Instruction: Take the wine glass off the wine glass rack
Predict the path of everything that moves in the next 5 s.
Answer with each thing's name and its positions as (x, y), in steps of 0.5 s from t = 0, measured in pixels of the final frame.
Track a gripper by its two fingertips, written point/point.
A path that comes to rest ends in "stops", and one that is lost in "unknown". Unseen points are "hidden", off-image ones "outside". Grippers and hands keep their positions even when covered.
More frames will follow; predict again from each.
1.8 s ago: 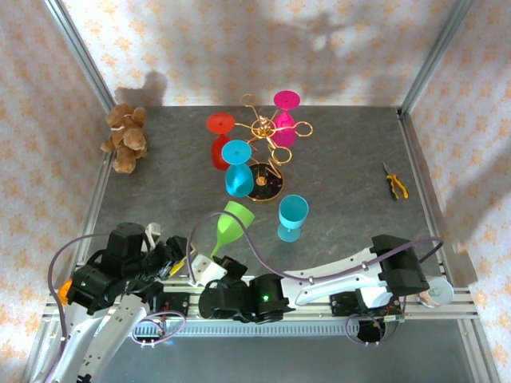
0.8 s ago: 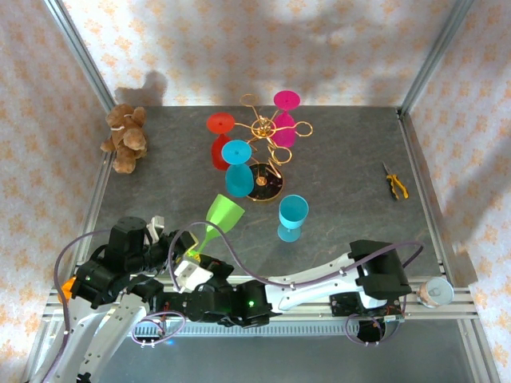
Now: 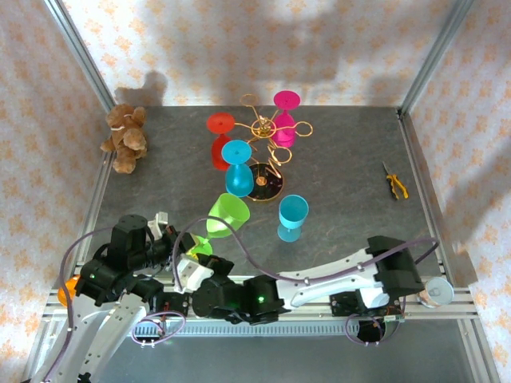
green plastic wine glass: (222, 220) (224, 219) (223, 218) (223, 215) (222, 215) (222, 215) (224, 217) (229, 220) (242, 225) (249, 228) (252, 228)
robot's left gripper: (199, 242)/(199, 242) (201, 237)/(201, 236) (202, 234)/(202, 234) (203, 229)/(203, 229) (203, 228)/(203, 228) (203, 228)/(203, 228) (202, 226)/(202, 226) (196, 226)/(200, 220) (186, 228)/(192, 222) stops
robot's right gripper: (192, 256)/(192, 255) (195, 255)/(200, 248) (237, 231)/(249, 222) (257, 207)/(272, 206) (243, 204)/(255, 204) (240, 205)/(244, 206) (245, 205)/(245, 205) (251, 210)/(251, 210) (265, 215)/(265, 215) stops

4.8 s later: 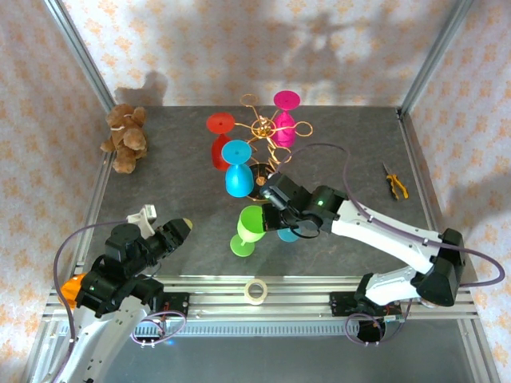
robot's left gripper: (184, 229)/(191, 223) (184, 229)/(191, 223) (184, 229)/(191, 223) (184, 229)/(190, 223) (183, 229)/(190, 223) (183, 228)/(189, 222) (183, 228)/(189, 222) (183, 227)/(190, 221) (184, 199)/(194, 192) (186, 171)/(198, 164) (183, 162)/(194, 153)
robot's right gripper: (268, 217)/(268, 217) (271, 216)/(271, 216) (272, 217)/(272, 217) (273, 217)/(273, 217) (272, 216)/(272, 216) (269, 215)/(273, 214) (267, 214)/(273, 213) (266, 205)/(275, 203) (302, 172)/(313, 174) (319, 121)/(329, 130) (305, 94)/(312, 103)

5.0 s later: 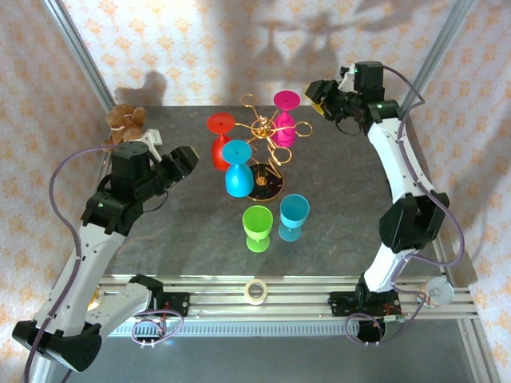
pink plastic wine glass: (284, 120) (284, 120) (282, 120) (282, 120) (283, 120) (288, 120) (292, 122) (292, 124) (292, 126) (303, 128) (328, 130)
robot's left gripper: (183, 162)/(194, 153) (181, 157)/(192, 148) (182, 157)/(193, 147) (181, 156)/(191, 147) (181, 156)/(191, 146) (181, 155)/(191, 145) (180, 155)/(190, 145) (181, 155)/(191, 145) (181, 155)/(191, 145) (179, 155)/(189, 146) (173, 166)/(184, 157)
robot's right gripper: (305, 94)/(313, 103) (297, 88)/(304, 97) (290, 92)/(297, 101) (292, 98)/(295, 101) (293, 99)/(295, 101) (295, 97)/(295, 97) (295, 96)/(295, 96) (291, 100)/(291, 100) (290, 104)/(290, 104) (306, 105)/(306, 105) (332, 106)/(332, 106)

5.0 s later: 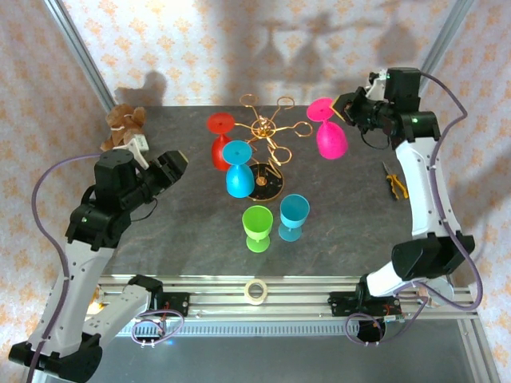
pink plastic wine glass: (328, 130) (341, 147) (306, 187) (261, 215) (227, 234) (212, 231) (216, 219) (207, 211) (203, 206) (201, 200) (199, 198)
robot's left gripper: (172, 166)/(183, 157) (159, 187)/(173, 178) (157, 212)/(171, 202) (154, 226)/(166, 216) (152, 242)/(162, 230) (155, 247)/(165, 234) (160, 252)/(170, 237) (168, 250)/(176, 235) (172, 242)/(177, 229) (174, 234)/(176, 228) (175, 227)/(175, 226)
robot's right gripper: (332, 106)/(332, 106) (344, 125)/(344, 125) (308, 173)/(308, 173) (255, 207)/(255, 207) (214, 235)/(214, 235) (193, 248)/(193, 248) (194, 249)/(194, 249) (183, 244)/(184, 243) (179, 240)/(179, 240) stops

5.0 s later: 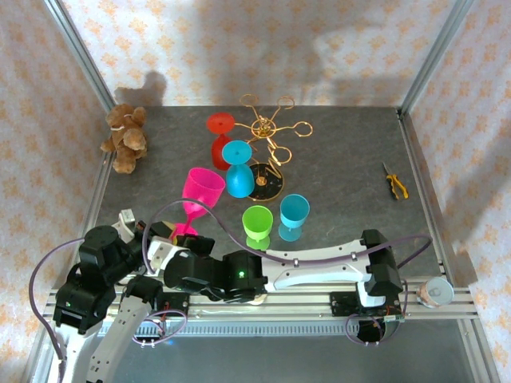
pink plastic wine glass: (199, 198) (196, 198) (200, 205) (202, 206) (203, 204) (204, 203) (204, 203) (203, 202) (204, 201) (215, 204) (229, 208)
robot's left gripper: (175, 227)/(175, 226) (173, 226)/(173, 226) (174, 227)/(174, 227) (176, 227)/(176, 227) (178, 222)/(178, 222) (179, 218)/(179, 218) (180, 218)/(180, 218) (180, 217)/(180, 217) (178, 216)/(178, 216) (175, 219)/(177, 213) (171, 221)/(174, 211)
robot's right gripper: (175, 240)/(175, 240) (174, 241)/(174, 240) (163, 242)/(165, 237) (175, 232)/(182, 221) (233, 182)/(254, 171) (237, 186)/(257, 181) (225, 189)/(243, 186) (218, 192)/(230, 190) (226, 190)/(226, 190) (228, 192)/(228, 192) (238, 192)/(238, 192)

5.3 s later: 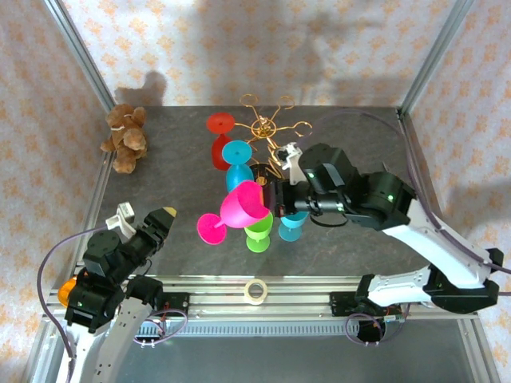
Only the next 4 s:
pink plastic wine glass: (237, 210) (271, 237) (287, 252) (287, 251) (286, 247) stops
robot's left gripper: (170, 219)/(174, 210) (170, 218)/(175, 209) (172, 218)/(177, 208) (172, 217)/(177, 208) (172, 217)/(177, 208) (172, 217)/(178, 208) (171, 217)/(177, 207) (171, 217)/(177, 207) (179, 208)/(185, 198)
robot's right gripper: (261, 196)/(261, 196) (296, 223)/(297, 223) (308, 239)/(308, 239) (304, 235)/(304, 235) (303, 232)/(303, 232) (302, 234)/(303, 234) (301, 234)/(304, 234) (298, 233)/(306, 232) (303, 219)/(313, 217)

